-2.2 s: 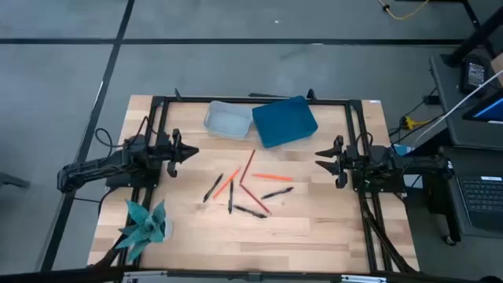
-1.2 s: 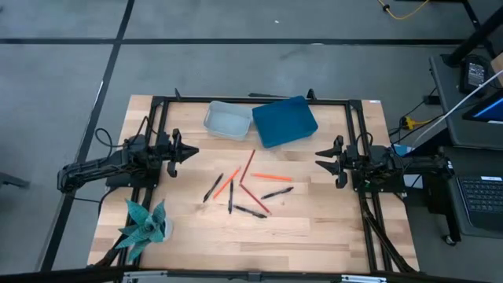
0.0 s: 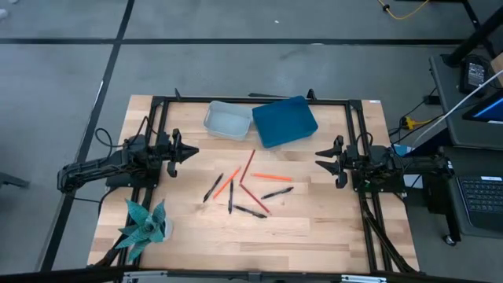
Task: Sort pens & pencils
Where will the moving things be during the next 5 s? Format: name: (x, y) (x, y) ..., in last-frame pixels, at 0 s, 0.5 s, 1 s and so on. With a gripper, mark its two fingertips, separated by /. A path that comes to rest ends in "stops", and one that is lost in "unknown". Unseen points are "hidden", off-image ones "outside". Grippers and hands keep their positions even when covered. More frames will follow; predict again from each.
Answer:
robot's left gripper: (199, 150)/(199, 151) (199, 150)/(199, 151) (199, 147)/(199, 147) (199, 147)/(199, 147) (199, 147)/(199, 147) (200, 146)/(200, 147) (208, 145)/(208, 146) (222, 142)/(222, 142) (227, 142)/(227, 143) (228, 149)/(228, 150) (230, 153)/(230, 153)
robot's right gripper: (316, 162)/(315, 154) (317, 160)/(316, 153) (317, 164)/(316, 156) (315, 165)/(315, 157) (320, 161)/(319, 153) (314, 165)/(314, 157) (309, 161)/(309, 153) (304, 160)/(304, 151) (293, 161)/(293, 156) (279, 162)/(279, 158) (275, 164)/(275, 160)

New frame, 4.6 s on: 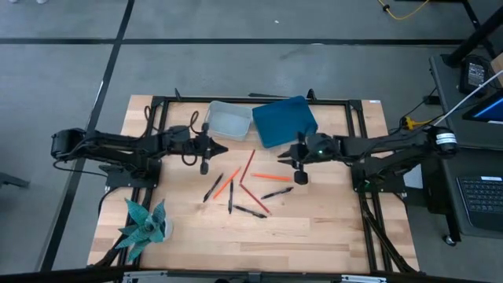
orange pencil: (272, 177) (272, 177) (272, 177) (272, 177) (272, 177) (272, 177) (272, 177) (272, 177) (271, 178) (268, 178) (264, 169)
robot's right gripper: (278, 162)/(278, 158) (274, 165)/(274, 160) (276, 170)/(276, 165) (274, 176)/(274, 171) (273, 182)/(273, 177) (272, 183)/(272, 178) (271, 182)/(271, 178) (271, 181)/(271, 179) (271, 181)/(271, 179) (266, 180)/(266, 178) (260, 173)/(260, 171)

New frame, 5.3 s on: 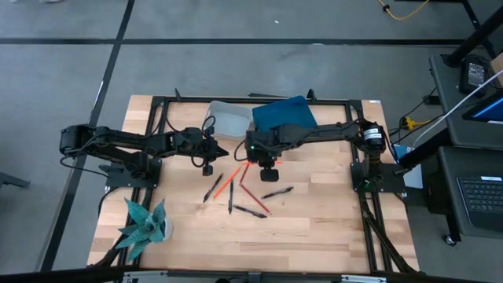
orange pencil: (263, 163) (264, 157) (265, 155) (266, 151) (268, 147) (272, 139) (277, 131) (280, 125) (283, 119) (287, 117) (292, 121)
robot's right gripper: (260, 165)/(260, 163) (261, 160)/(261, 159) (262, 156)/(262, 154) (266, 151)/(266, 150) (265, 148)/(265, 147) (273, 145)/(273, 144) (275, 134)/(275, 133) (277, 128)/(277, 127) (280, 117)/(280, 116) (284, 117)/(284, 116) (290, 121)/(290, 120)

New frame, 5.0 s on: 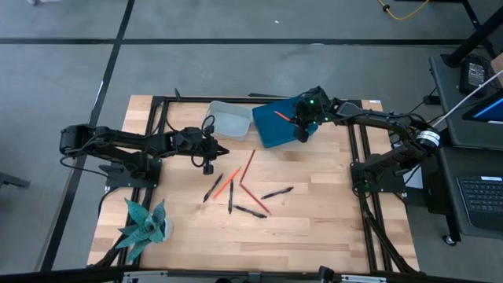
orange pencil: (292, 121) (290, 123) (289, 125) (288, 127) (287, 128) stops
robot's left gripper: (229, 152)/(229, 152) (230, 151)/(230, 152) (230, 151)/(230, 152) (230, 151)/(230, 152) (230, 151)/(230, 152) (230, 151)/(230, 152) (231, 151)/(231, 151) (232, 149)/(232, 150) (217, 151)/(217, 151) (212, 154)/(212, 155) (212, 158)/(212, 159)
robot's right gripper: (290, 121)/(290, 120) (290, 122)/(290, 121) (286, 124)/(286, 124) (286, 127)/(287, 126) (286, 127)/(286, 126) (284, 126)/(285, 123) (282, 127)/(282, 124) (275, 125)/(275, 122) (276, 136)/(277, 132) (266, 160)/(266, 156) (262, 168)/(261, 164)

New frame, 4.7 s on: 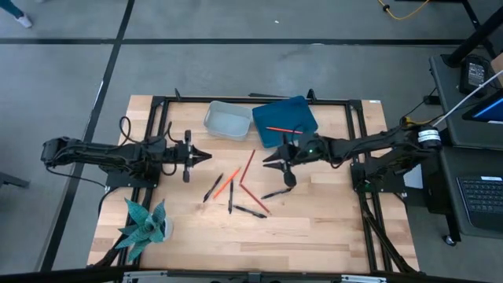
robot's right gripper: (263, 166)/(263, 162) (261, 170)/(261, 166) (262, 176)/(262, 172) (253, 187)/(254, 184) (250, 202)/(251, 199) (253, 203)/(254, 199) (253, 199)/(256, 193) (254, 201)/(257, 194) (256, 202)/(260, 196) (258, 201)/(261, 194) (258, 199)/(261, 191)

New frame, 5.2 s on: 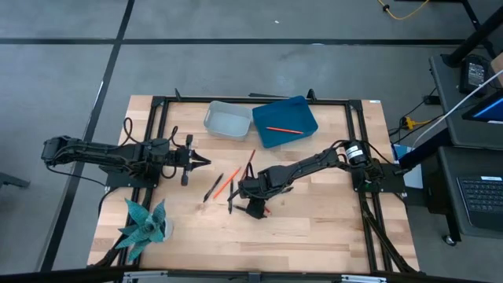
red pencil: (255, 200) (256, 198) (256, 196) (256, 194) (256, 193) (255, 191) (254, 189) (253, 186) (254, 180) (257, 170) (259, 167)
robot's right gripper: (258, 198)/(261, 191) (257, 195)/(261, 188) (258, 193)/(259, 189) (258, 193)/(259, 191) (254, 193)/(255, 191) (254, 192)/(254, 191) (249, 189)/(250, 188) (249, 189)/(250, 187) (252, 181)/(253, 180) (257, 169)/(257, 168) (262, 160)/(262, 159)

